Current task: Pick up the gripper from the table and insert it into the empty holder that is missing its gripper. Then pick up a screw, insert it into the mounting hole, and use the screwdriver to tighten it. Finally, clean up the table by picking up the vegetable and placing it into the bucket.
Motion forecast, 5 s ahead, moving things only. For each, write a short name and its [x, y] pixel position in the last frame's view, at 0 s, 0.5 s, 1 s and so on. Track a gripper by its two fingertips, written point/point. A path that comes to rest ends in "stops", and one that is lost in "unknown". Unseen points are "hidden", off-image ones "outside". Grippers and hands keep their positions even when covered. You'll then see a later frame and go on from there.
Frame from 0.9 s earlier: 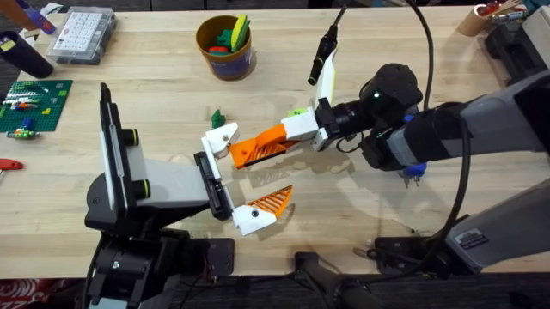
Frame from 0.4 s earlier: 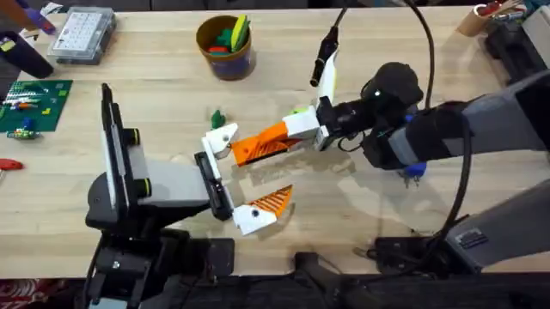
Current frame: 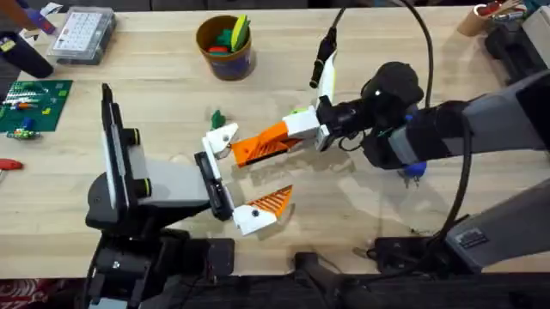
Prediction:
orange ribbed gripper finger: [260, 150] [258, 147] [258, 148] [258, 147] [258, 147] [257, 146] [256, 145] [251, 146] [246, 143] stops
robot's right gripper: [261, 142]/[261, 142] [259, 138]/[259, 138] [260, 139]/[260, 139] [261, 143]/[261, 143] [260, 139]/[260, 139] [259, 138]/[259, 138] [257, 136]/[257, 136] [250, 137]/[250, 137] [246, 133]/[246, 133] [242, 130]/[242, 130] [242, 129]/[242, 129]

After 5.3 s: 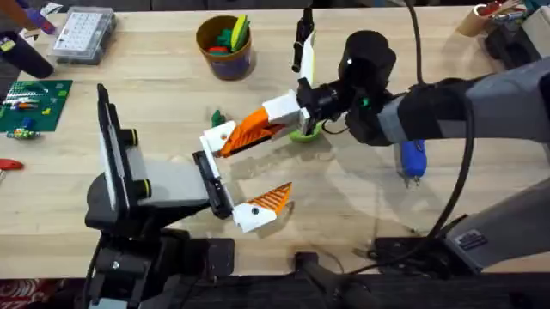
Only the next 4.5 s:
robot's right gripper: [243, 129]/[243, 129] [239, 128]/[239, 128] [236, 127]/[236, 127] [235, 126]/[235, 126] [235, 126]/[235, 126] [235, 126]/[235, 126] [235, 126]/[235, 126] [226, 111]/[235, 132] [223, 108]/[234, 132] [223, 106]/[234, 129]

